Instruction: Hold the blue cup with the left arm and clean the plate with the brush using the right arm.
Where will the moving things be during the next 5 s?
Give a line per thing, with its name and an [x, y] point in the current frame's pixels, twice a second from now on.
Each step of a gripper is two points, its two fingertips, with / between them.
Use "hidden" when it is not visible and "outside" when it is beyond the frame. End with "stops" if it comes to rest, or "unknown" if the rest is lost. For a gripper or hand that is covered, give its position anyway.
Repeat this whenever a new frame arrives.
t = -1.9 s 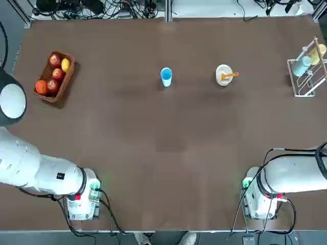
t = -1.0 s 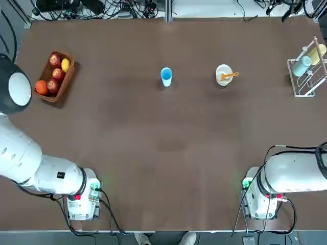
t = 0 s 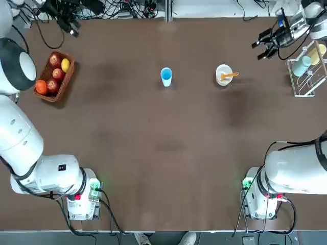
left gripper: [78, 36]/[80, 26] [98, 49]/[102, 38] [119, 61]/[123, 49] [139, 72]/[143, 58] [144, 76]/[147, 62] [150, 79]/[153, 64] [155, 83]/[157, 68] [159, 87]/[161, 71] [161, 87]/[163, 72] stops
right gripper: [258, 59]/[252, 47] [253, 67]/[247, 57] [247, 76]/[242, 66] [241, 82]/[236, 72] [238, 82]/[232, 72] [235, 82]/[229, 73] [233, 81]/[229, 75] [232, 81]/[229, 76] [233, 80]/[231, 76] stops

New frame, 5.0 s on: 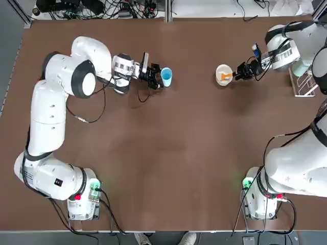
orange-handled brush: [227, 76] [227, 76] [227, 76] [227, 74] [226, 64] [225, 56] [204, 50] [180, 59] [172, 60] [169, 63] [168, 64]
left gripper: [163, 87]/[165, 72] [165, 87]/[167, 73] [166, 86]/[167, 75] [167, 85]/[168, 75] stops
right gripper: [235, 79]/[232, 74] [235, 78]/[232, 72] [235, 76]/[233, 72] [235, 73]/[234, 70] [232, 61]/[231, 59] [231, 48]/[229, 47] [208, 42]/[207, 41] [182, 53]/[180, 52] [173, 54]/[172, 53] [170, 56]/[168, 55] [169, 57]/[168, 56]

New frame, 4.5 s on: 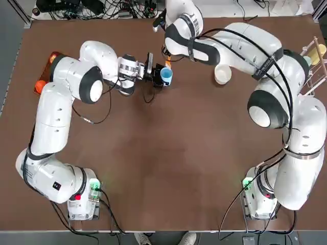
orange-handled brush: [169, 63] [168, 64] [168, 65] [168, 67] [169, 69] [169, 70] [168, 72] [168, 74] [167, 74] [167, 74] [168, 71]
right gripper: [170, 56]/[168, 55] [169, 57]/[168, 56] [169, 59]/[168, 58] [169, 60]/[168, 59] [170, 62]/[169, 61] [170, 63]/[169, 62] [169, 65]/[168, 64] [169, 67]/[167, 65] [168, 67]/[167, 66] [168, 67]/[167, 66] [170, 64]/[169, 63]

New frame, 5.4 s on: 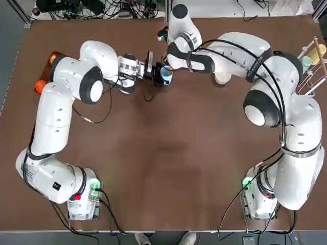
orange-handled brush: [170, 71] [167, 70] [170, 70] [173, 59] [183, 47] [199, 41] [210, 49] [221, 57] [229, 65] [229, 71] [225, 74]
right gripper: [171, 64]/[170, 63] [169, 63]/[167, 62] [172, 63]/[170, 62] [176, 52]/[175, 51] [187, 40]/[186, 39] [207, 33]/[205, 32] [219, 42]/[218, 40] [231, 50]/[230, 48] [240, 59]/[239, 57] [237, 67]/[236, 65] [232, 70]/[231, 68]

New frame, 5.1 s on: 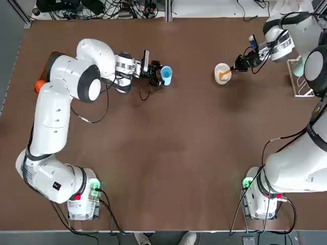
left gripper: [165, 84]/[166, 70] [162, 86]/[164, 70] [162, 85]/[163, 70] [160, 85]/[162, 70] [155, 83]/[157, 69] [144, 79]/[145, 64] [126, 74]/[129, 60] [109, 67]/[111, 54] [95, 54]/[94, 41] [92, 43]/[89, 31] outside
right gripper: [231, 70]/[230, 68] [231, 71]/[229, 68] [237, 73]/[232, 67] [244, 69]/[238, 63] [253, 54]/[244, 52] [255, 35]/[243, 33] [253, 23]/[240, 20] [254, 18]/[241, 16] [265, 12]/[249, 13] outside outside

